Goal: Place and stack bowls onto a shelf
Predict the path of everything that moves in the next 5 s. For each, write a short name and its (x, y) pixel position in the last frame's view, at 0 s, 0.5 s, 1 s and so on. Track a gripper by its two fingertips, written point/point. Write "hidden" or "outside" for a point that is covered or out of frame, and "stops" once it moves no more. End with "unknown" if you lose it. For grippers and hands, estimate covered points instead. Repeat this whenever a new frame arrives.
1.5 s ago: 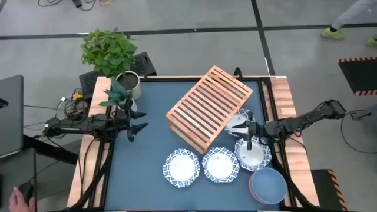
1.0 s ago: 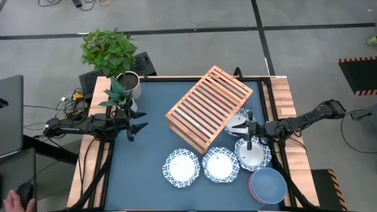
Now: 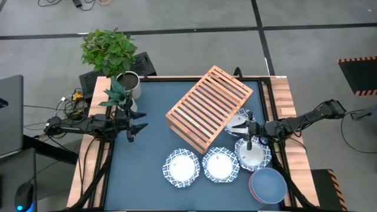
left gripper: (147, 114)/(148, 124) (147, 114)/(148, 123) (147, 114)/(148, 123) (146, 113)/(148, 121) (145, 110)/(148, 118) (144, 108)/(147, 115) (143, 107)/(147, 114) (141, 105)/(145, 111) stops
right gripper: (232, 127)/(232, 133) (232, 127)/(232, 133) (232, 127)/(232, 133) (231, 127)/(232, 132) (231, 127)/(232, 131) (234, 124)/(235, 128) (243, 118)/(244, 121) (257, 118)/(257, 124) (252, 123)/(255, 128) (248, 120)/(252, 125) (245, 117)/(250, 122)

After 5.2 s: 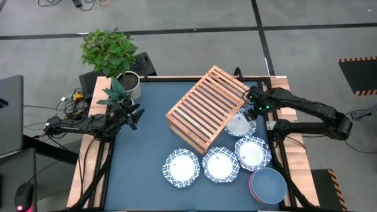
blue patterned paper bowl: (240, 122) (240, 122) (240, 123) (240, 123) (242, 123) (249, 122) (251, 120) (248, 123) (244, 136) (237, 125) (230, 88)
right gripper: (243, 115)/(249, 121) (244, 120)/(250, 125) (245, 122)/(251, 126) (246, 121)/(251, 124) (248, 119)/(252, 121) (254, 116)/(258, 118) (257, 112)/(261, 114) (257, 115)/(260, 116) (253, 127)/(256, 128) (248, 117)/(250, 119) (243, 87)/(245, 88)

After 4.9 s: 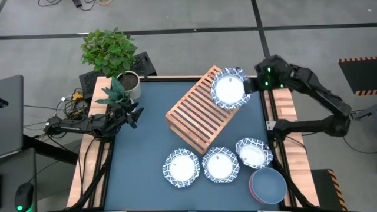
blue patterned paper bowl: (231, 88) (228, 86) (225, 85) (224, 85) stops
right gripper: (244, 88)/(246, 90) (239, 82)/(241, 83) (234, 76)/(237, 78) (233, 74)/(236, 77) (232, 74)/(237, 79) (236, 84)/(242, 90) (240, 109)/(246, 115) (240, 142)/(245, 144) (240, 157)/(240, 160) (242, 163)/(237, 167) (245, 163)/(239, 168)

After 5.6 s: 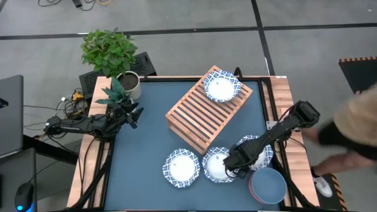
blue patterned paper bowl: (254, 153) (255, 151) (256, 150) (252, 146) (249, 143) (243, 140) (247, 88) (229, 73) (221, 76) (222, 82) (222, 85)
right gripper: (246, 163)/(242, 167) (246, 162)/(243, 165) (246, 161)/(244, 164) (248, 157)/(246, 159) (249, 153)/(247, 155) (249, 145)/(247, 147) (254, 103)/(252, 105) (237, 90)/(238, 90) (230, 89)/(232, 90) (229, 94)/(232, 96) (229, 95)/(231, 98)

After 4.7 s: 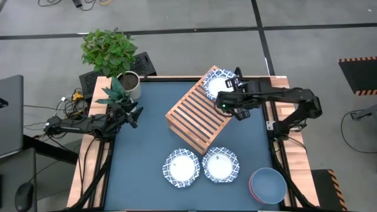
right gripper: (229, 96)/(231, 98) (229, 95)/(231, 97) (228, 94)/(232, 97) (228, 93)/(234, 98) (230, 95)/(237, 99) (232, 109)/(239, 112) (232, 147)/(237, 150) (230, 152)/(237, 154) (229, 156)/(236, 159) (228, 161)/(235, 164) (228, 166)/(234, 170)

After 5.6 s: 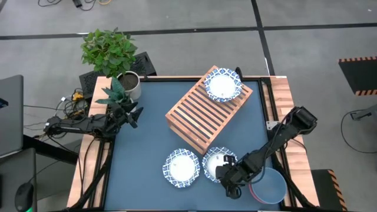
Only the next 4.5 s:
blue patterned paper bowl: (221, 165) (224, 167) (227, 164) (229, 157) (229, 157) (229, 157) (229, 156) (229, 155) (226, 159) (220, 148)
right gripper: (227, 173)/(234, 178) (229, 175)/(233, 179) (231, 173)/(234, 176) (231, 168)/(235, 173) (230, 168)/(235, 174) (231, 167)/(236, 173) (231, 168)/(235, 171) (231, 167)/(234, 170) (230, 168)/(232, 170) (230, 158)/(231, 161)

